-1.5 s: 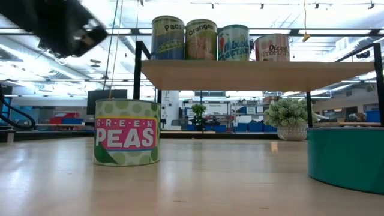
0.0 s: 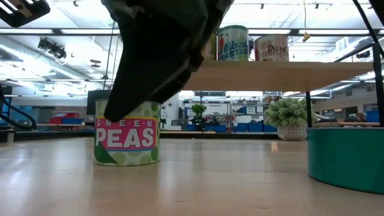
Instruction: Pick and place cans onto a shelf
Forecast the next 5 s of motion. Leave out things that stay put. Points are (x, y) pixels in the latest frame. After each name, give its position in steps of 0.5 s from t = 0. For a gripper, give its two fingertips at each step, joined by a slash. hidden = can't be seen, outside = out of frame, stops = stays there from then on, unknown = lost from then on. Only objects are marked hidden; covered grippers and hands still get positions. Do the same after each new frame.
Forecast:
green peas can with pink label: (127, 132) (143, 74) (158, 16) (194, 2) (224, 3) hidden hidden hidden hidden hidden hidden
robot's left gripper: outside outside (4, 15)/outside (28, 14)/outside (49, 14)/outside (59, 19)/outside (58, 20)/outside (58, 21)/outside (58, 21)/(42, 1) (57, 24)/(41, 4) (56, 27)/(40, 9)
robot's right gripper: (113, 117)/(135, 118) (115, 111)/(132, 114) outside outside outside (231, 23)/(231, 32) (234, 50)/(232, 59) (232, 57)/(231, 66) (233, 55)/(230, 65) (231, 47)/(229, 59) (247, 57)/(248, 61)

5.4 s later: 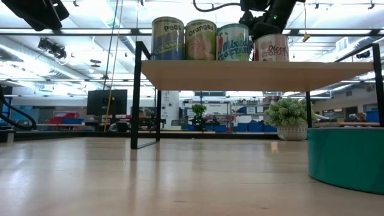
teal tuna can: (362, 160) (362, 160) (362, 160) (362, 160) (362, 160) (362, 160) (362, 160) (362, 160) (361, 160) (360, 136) (360, 51)
robot's left gripper: (56, 27)/(40, 9) (56, 27)/(40, 9) (56, 27)/(40, 9) (50, 33)/(33, 15) (49, 37)/(31, 22) (42, 36)/(21, 20) (41, 37)/(20, 20) (42, 37)/(20, 20) (42, 37)/(20, 21) (42, 37)/(20, 21) (61, 37)/(46, 24)
robot's right gripper: (251, 69)/(253, 73) (245, 66)/(247, 71) (238, 62)/(241, 68) (253, 38)/(256, 49) outside/(271, 7) outside outside/(321, 86) outside/(299, 110) outside/(306, 148) outside/(330, 154) outside/(348, 64)

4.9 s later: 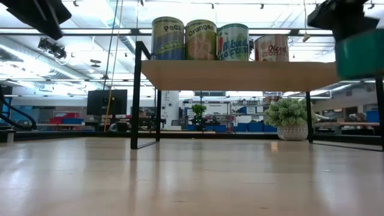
teal tuna can: (367, 55) (331, 34) (307, 51) (300, 54) (301, 57) (301, 58) (301, 58) (301, 58) (299, 58) (295, 57) (290, 57)
wooden shelf with black frame: (255, 84) (255, 84) (255, 84) (255, 84) (255, 84) (255, 84) (255, 84) (255, 84) (253, 84) (248, 84) (243, 84)
blue and yellow peas can: (168, 40) (168, 40) (168, 40) (168, 40) (168, 40) (168, 40) (168, 40) (168, 40) (166, 40) (162, 40) (158, 40)
oranges can: (201, 41) (201, 41) (201, 41) (201, 41) (201, 41) (201, 41) (201, 41) (201, 41) (199, 41) (195, 41) (190, 41)
mixed vegetables can: (233, 44) (233, 44) (233, 44) (232, 43) (232, 43) (232, 43) (232, 43) (232, 43) (231, 42) (226, 42) (222, 42)
diced tomatoes can: (272, 50) (272, 50) (271, 50) (267, 49) (267, 49) (267, 49) (267, 49) (267, 49) (265, 49) (261, 48) (257, 48)
robot's left gripper: (57, 37)/(41, 23) (83, 44)/(75, 34) (92, 50)/(86, 41) (89, 50)/(82, 40) (83, 46)/(76, 33) (91, 35)/(88, 23) (106, 38)/(106, 32) (107, 36)/(107, 36) (109, 49)/(109, 49) (109, 62)/(109, 62) (108, 72)/(108, 70)
robot's right gripper: outside/(348, 75) (332, 32)/(323, 47) (305, 55)/(300, 63) (295, 57)/(293, 66) (300, 56)/(297, 66) (297, 29)/(299, 44) (298, 26)/(304, 44) (301, 31)/(303, 43) (312, 35)/(312, 36) (305, 47)/(305, 48) (296, 52)/(296, 52)

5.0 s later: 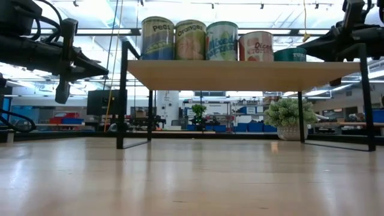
teal tuna can: (290, 57) (286, 57) (285, 57) (285, 57) (285, 57) (279, 60) stops
wooden shelf with black frame: (242, 84) (238, 84) (237, 84) (237, 84) (237, 84) (230, 85) stops
mixed vegetables can: (222, 42) (218, 42) (217, 42) (217, 42) (217, 42) (214, 44) stops
diced tomatoes can: (256, 48) (253, 48) (251, 48) (251, 48) (251, 48) (247, 51) stops
robot's right gripper: (295, 51)/(295, 51) (299, 28)/(299, 28) outside outside outside (352, 72)/(350, 74) stops

